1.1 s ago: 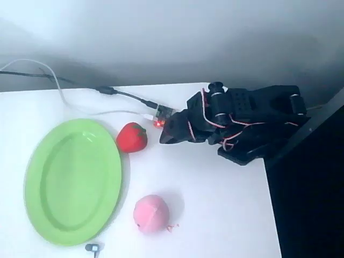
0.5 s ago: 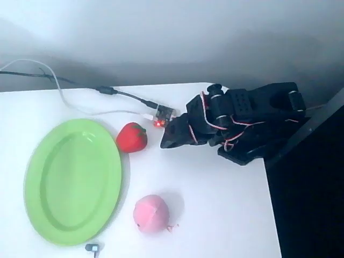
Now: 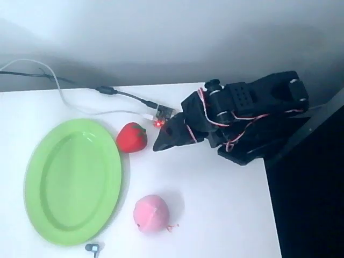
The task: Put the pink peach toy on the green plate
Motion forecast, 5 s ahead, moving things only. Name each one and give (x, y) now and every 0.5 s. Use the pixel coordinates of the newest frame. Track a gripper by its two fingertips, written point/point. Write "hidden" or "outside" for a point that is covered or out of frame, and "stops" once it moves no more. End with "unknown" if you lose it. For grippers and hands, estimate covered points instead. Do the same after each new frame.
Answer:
pink peach toy: (152, 214) (152, 214) (152, 214) (152, 214) (152, 214) (135, 203) (119, 191) (106, 183) (99, 178) (92, 173) (91, 177)
gripper: (136, 149)/(136, 149) (123, 185)/(152, 187) (128, 244)/(165, 236) (131, 252)/(166, 241) (126, 255)/(158, 242) outside/(138, 252) (118, 252)/(123, 250) (62, 176)/(67, 176) (35, 182)/(49, 181) (44, 188)/(67, 186) (41, 188)/(82, 185)

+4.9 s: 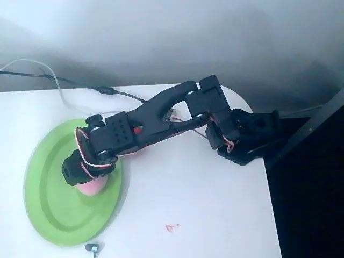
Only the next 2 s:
gripper: (43, 188)/(82, 185) (43, 166)/(85, 169) (122, 147)/(123, 147) (147, 137)/(147, 137) (150, 141)/(150, 141)

